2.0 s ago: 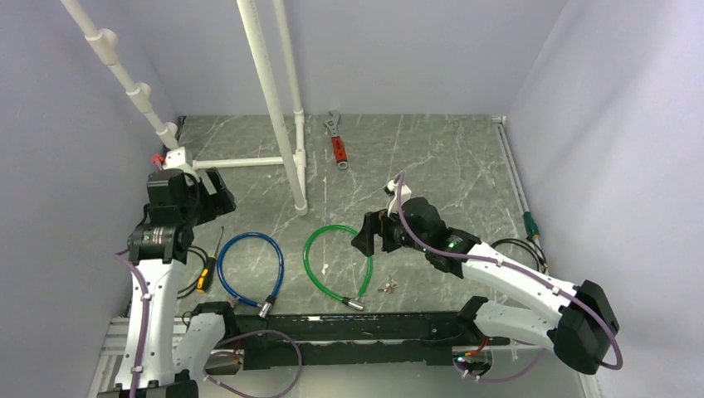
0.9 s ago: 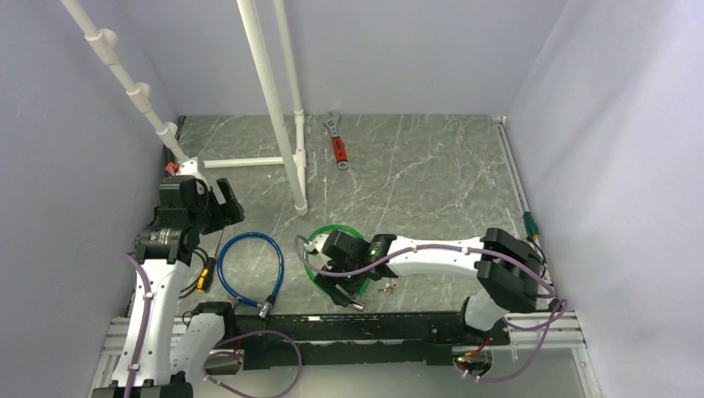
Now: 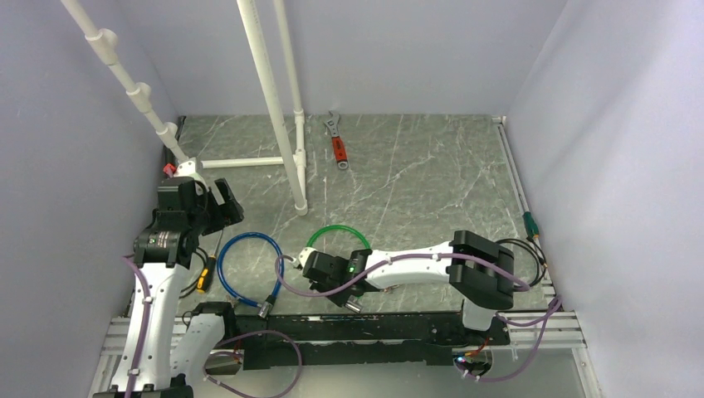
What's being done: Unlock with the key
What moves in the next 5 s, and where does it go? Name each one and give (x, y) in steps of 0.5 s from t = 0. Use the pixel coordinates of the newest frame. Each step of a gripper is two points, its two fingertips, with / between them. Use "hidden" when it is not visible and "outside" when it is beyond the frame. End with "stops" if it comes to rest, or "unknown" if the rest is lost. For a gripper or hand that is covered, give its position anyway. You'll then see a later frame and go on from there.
green cable lock: (339, 266) (349, 250) stops
small metal keys: (387, 288) (387, 288) (387, 288) (387, 288) (387, 288) (387, 288) (393, 276) (394, 261) (383, 248) (380, 242) (376, 240)
robot's left gripper: (210, 220)/(240, 209) (216, 222)/(245, 211) (219, 224)/(246, 213) (219, 224)/(246, 213) (220, 224)/(247, 213) (220, 224)/(247, 213) (227, 223)/(255, 213) (276, 225)/(295, 223) (321, 238)/(336, 234) (354, 240)/(364, 229) (364, 238)/(369, 227)
robot's right gripper: (335, 297)/(335, 295) (336, 277)/(345, 265) (351, 253)/(384, 248) (384, 268)/(407, 281) (392, 278)/(400, 283) (393, 277)/(394, 278) (397, 270)/(398, 270) (400, 256)/(401, 256) (390, 239)/(391, 240) (385, 235)/(386, 235) (383, 232)/(384, 232)

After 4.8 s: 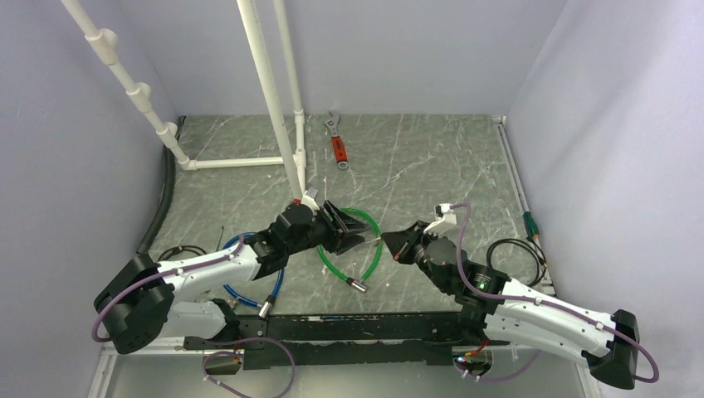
small metal keys: (376, 241) (374, 239) (373, 239) (373, 239) (372, 239) (372, 239) (372, 239) (371, 240) (360, 232) (347, 233) (339, 253)
robot's left gripper: (363, 238)/(369, 227) (366, 237)/(370, 228) (367, 236)/(369, 229) (366, 236)/(369, 228) (364, 240)/(368, 231) (368, 238)/(371, 230) (370, 235)/(370, 235) (369, 236)/(369, 236) (359, 222)/(359, 222) (342, 218)/(342, 218) (339, 245)/(339, 245)
robot's right gripper: (384, 233)/(384, 233) (380, 231)/(381, 231) (379, 231)/(379, 231) (378, 231)/(378, 231) (378, 230)/(379, 230) (377, 230)/(378, 230) (379, 232)/(380, 232) (375, 235)/(387, 236) (377, 244)/(394, 236) (364, 260)/(371, 238) (351, 248)/(352, 231)

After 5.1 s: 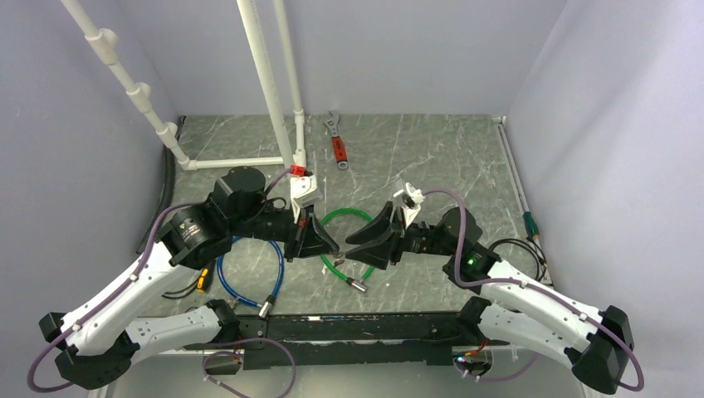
small metal keys: (339, 258) (338, 261) (338, 262) (336, 260) (336, 258) (338, 252) (367, 236) (381, 240) (394, 244) (401, 244) (403, 246)
robot's left gripper: (338, 249)/(338, 249) (336, 253)/(336, 253) (339, 252)/(339, 252) (340, 251)/(340, 251) (340, 249)/(340, 250) (332, 229)/(342, 256) (308, 225)/(334, 236) (305, 263)/(330, 253) (332, 268)/(351, 254) (337, 284)/(355, 267) (342, 293)/(355, 279)
robot's right gripper: (346, 254)/(346, 240) (343, 257)/(342, 248) (341, 257)/(340, 252) (339, 256)/(338, 252) (337, 255)/(337, 254) (341, 248)/(341, 247) (370, 237)/(371, 237) (390, 242)/(391, 242) (397, 245)/(397, 245) (405, 244)/(406, 244) (408, 243)/(409, 243)

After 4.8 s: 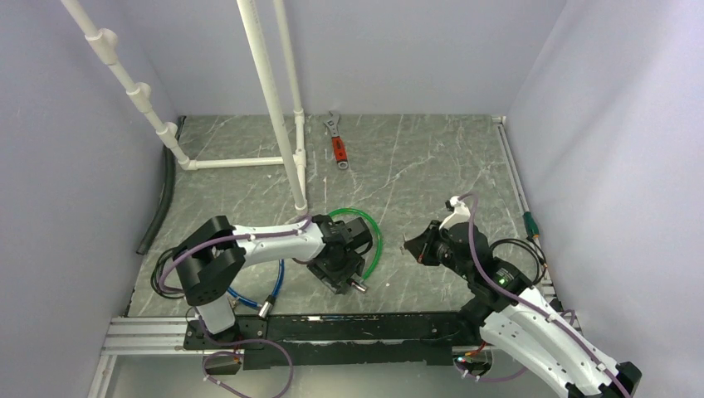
green cable lock: (349, 250) (349, 250) (356, 250) (376, 238) (394, 225) (397, 219) stops
small metal keys: (403, 246) (404, 246) (405, 247) (405, 249) (401, 253) (388, 267) (384, 270) (385, 268) stops
robot's left gripper: (342, 291)/(357, 275) (343, 291)/(353, 280) (350, 286)/(354, 282) (359, 269)/(364, 266) (363, 247)/(368, 243) (372, 245)/(376, 241) (378, 248)/(381, 244) stops
robot's right gripper: (407, 243)/(408, 243) (409, 245)/(409, 245) (409, 246)/(410, 246) (408, 249)/(409, 249) (403, 254)/(404, 254) (389, 275)/(389, 275) (387, 272)/(388, 272) (388, 269)/(389, 270) stops

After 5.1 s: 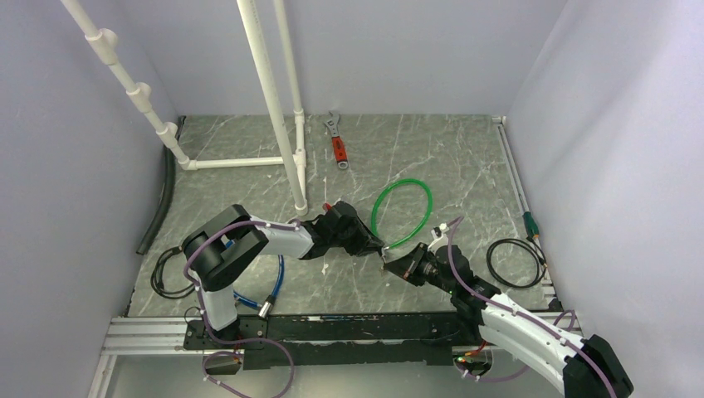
robot's right gripper: (386, 265)/(387, 265) (388, 263)/(388, 263) (388, 263)/(388, 264) (389, 262)/(390, 262) (388, 258)/(389, 258) (389, 256)/(390, 257) (390, 259)/(391, 259) (390, 250)/(391, 251) stops

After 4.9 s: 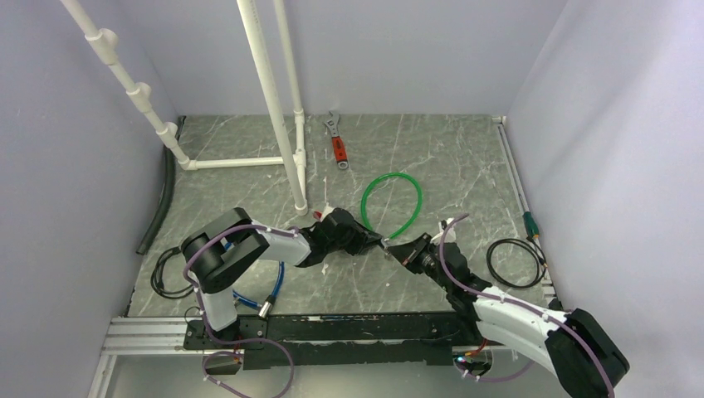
small metal keys: (387, 253) (384, 253) (386, 256) (387, 256) (389, 255) (389, 257) (389, 256) (387, 258) (384, 258) (380, 262) (374, 260)
robot's left gripper: (378, 241)/(380, 238) (374, 242)/(377, 239) (378, 247)/(381, 243) (379, 247)/(381, 244) (380, 245)/(382, 243) (379, 245)/(380, 244) (370, 255)/(384, 238) (377, 250)/(385, 239) (385, 242)/(385, 240) (379, 240)/(381, 238) (375, 226)/(377, 225)
robot's right gripper: (390, 247)/(390, 247) (385, 249)/(386, 250) (384, 253)/(395, 257) (382, 257)/(394, 262) (384, 247)/(392, 252) (386, 249)/(389, 251) (385, 245)/(389, 247) (383, 249)/(387, 251) (382, 252)/(385, 254) (378, 253)/(389, 255) (376, 261)/(385, 259)

